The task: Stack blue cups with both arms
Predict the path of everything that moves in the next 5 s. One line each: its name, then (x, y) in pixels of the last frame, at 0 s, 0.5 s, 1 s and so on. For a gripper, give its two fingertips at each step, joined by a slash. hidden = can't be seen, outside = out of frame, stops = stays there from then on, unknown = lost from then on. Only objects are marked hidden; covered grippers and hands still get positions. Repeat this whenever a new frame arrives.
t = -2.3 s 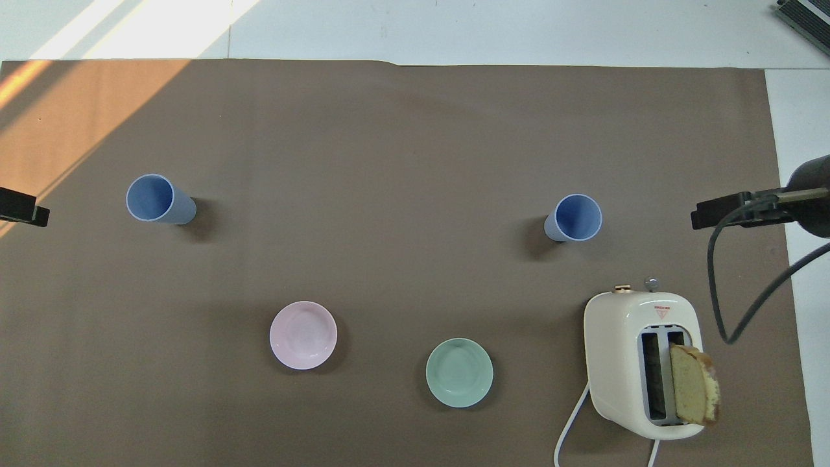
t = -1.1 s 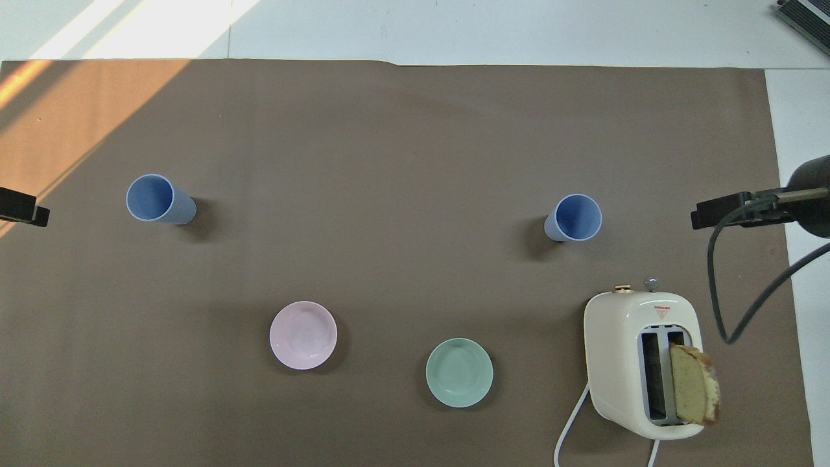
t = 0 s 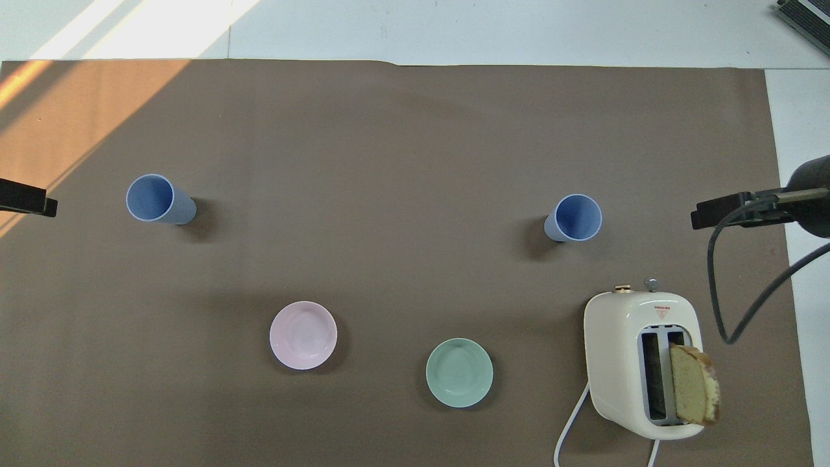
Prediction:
blue cup: (160, 200) (160, 200) (160, 200) (160, 200) (157, 202) (160, 211) (165, 220) (236, 213) (304, 222) (321, 218) (319, 219)
robot's left gripper: (44, 208)/outside (81, 194)/(17, 192) (127, 188)/(74, 187) (138, 199)/(87, 198) (130, 203)/(106, 203) (125, 208)/(121, 208) (146, 217)/(143, 217) (257, 226)/(254, 226) (296, 221)/(294, 222) (300, 225)/(298, 225) (316, 221)/(276, 226)

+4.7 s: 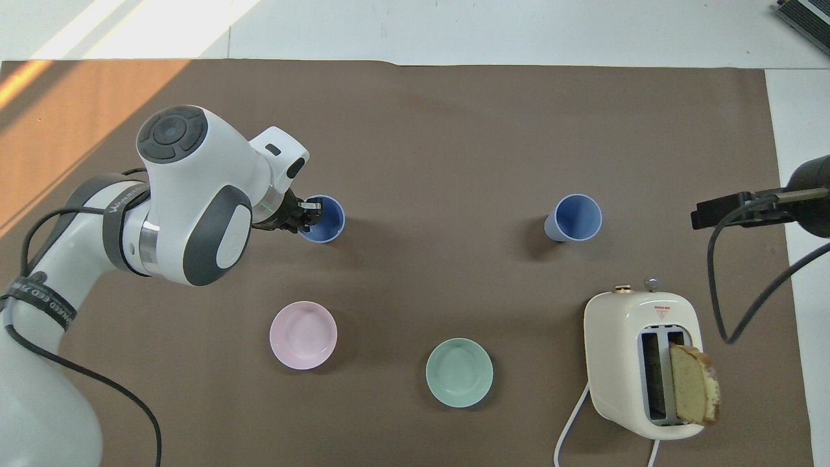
robot's left gripper: (305, 224)/(293, 226) (313, 217)/(264, 225) (207, 196)/(148, 201) (89, 205)/(16, 205) (50, 222)/outside stops
robot's right gripper: (767, 216)/(697, 221) (766, 216)/(696, 221) (766, 216)/(696, 221) (767, 215)/(696, 220) (765, 206)/(694, 210) (718, 177)/(654, 177) (667, 179)/(613, 177) (638, 202)/(590, 201) (623, 213)/(576, 213) (596, 218)/(574, 217) (587, 215)/(585, 215)

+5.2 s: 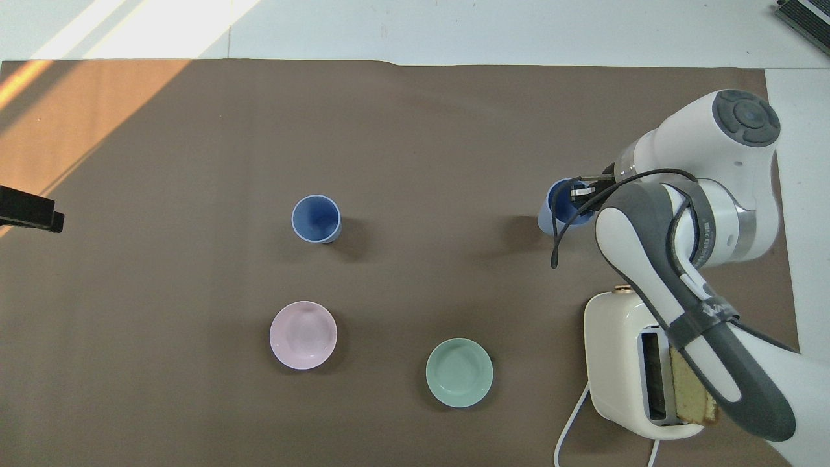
blue cup: (565, 206) (526, 197) (421, 203) (379, 177) (350, 161) (339, 176) (320, 199) (319, 202) (318, 206) (315, 215) (313, 218)
robot's right gripper: (582, 209)/(580, 209) (514, 205)/(512, 205) (441, 215)/(439, 215) (404, 188)/(402, 188) (372, 175)/(370, 174) (365, 198)/(363, 197) (343, 209)/(341, 209) (344, 211)/(342, 210) (342, 214)/(340, 214) (356, 218)/(325, 208) (408, 212)/(355, 199)

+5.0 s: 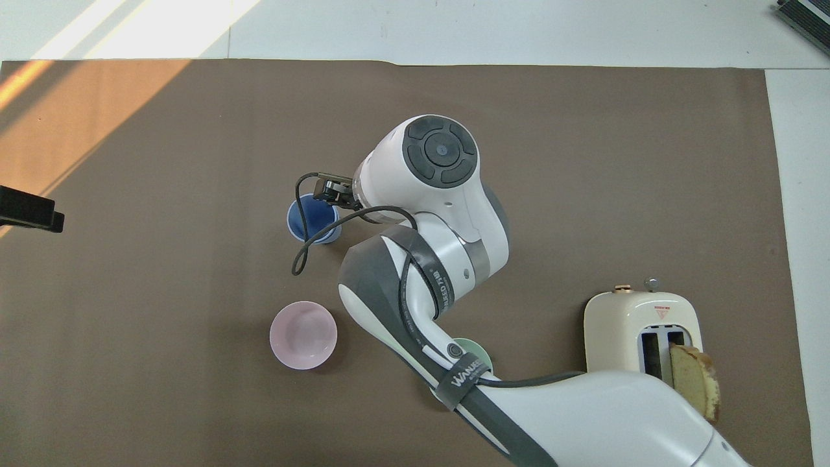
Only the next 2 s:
robot's right gripper: (409, 212)/(356, 199) (543, 188)/(483, 186) (652, 183)/(586, 185) (735, 187)/(662, 193) (774, 189)/(699, 193)

